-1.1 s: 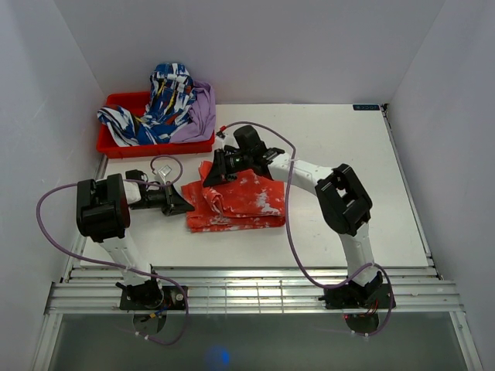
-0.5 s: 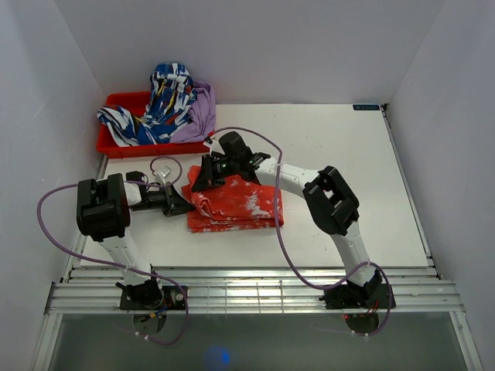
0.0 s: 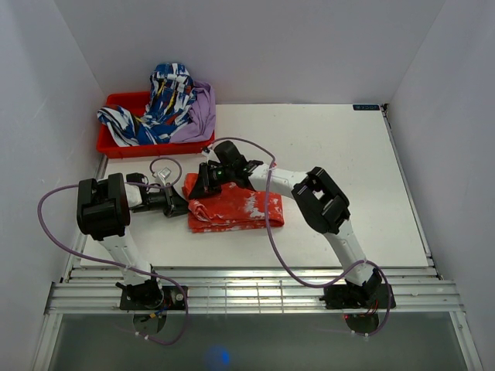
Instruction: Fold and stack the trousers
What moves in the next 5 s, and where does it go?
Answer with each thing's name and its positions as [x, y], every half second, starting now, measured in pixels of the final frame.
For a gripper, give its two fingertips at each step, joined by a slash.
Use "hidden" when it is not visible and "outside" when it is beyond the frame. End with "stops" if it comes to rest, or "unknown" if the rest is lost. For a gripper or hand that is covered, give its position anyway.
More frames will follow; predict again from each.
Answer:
red tie-dye trousers: [234, 202] [231, 202] [231, 202] [231, 202] [233, 204] [233, 202] [232, 201] [241, 196] [293, 166] [335, 134] [349, 123]
robot's left gripper: [196, 209]/[196, 209] [188, 210]/[192, 203] [177, 209]/[183, 202] [171, 176]/[178, 176] [192, 211]/[197, 206] [189, 191]/[194, 186] [155, 154]/[163, 151] [156, 163]/[163, 159] [157, 165]/[164, 161] [157, 167]/[164, 163] [157, 170]/[164, 166]
robot's right gripper: [189, 198]/[189, 198] [180, 198]/[186, 200] [188, 180]/[195, 179] [249, 175]/[255, 173] [256, 212]/[262, 212] [263, 198]/[270, 191] [220, 225]/[221, 208] [228, 222]/[229, 214] [288, 182]/[289, 178] [330, 152]/[331, 148] [341, 136]/[341, 132]

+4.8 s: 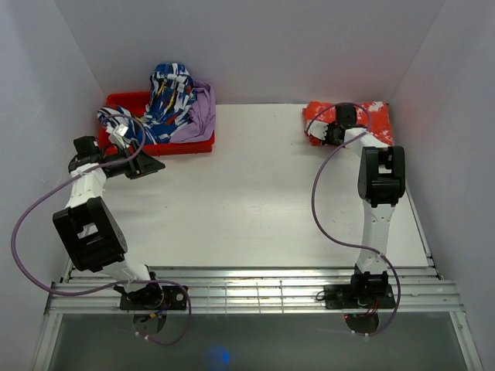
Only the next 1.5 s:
robot's left gripper: [158, 168]/[165, 165] [157, 171]/[164, 167] [152, 168]/[163, 163] [140, 172]/[157, 171]
robot's right gripper: [339, 142]/[340, 138] [341, 136]/[342, 129] [342, 138]/[349, 117] [340, 144]/[360, 123]

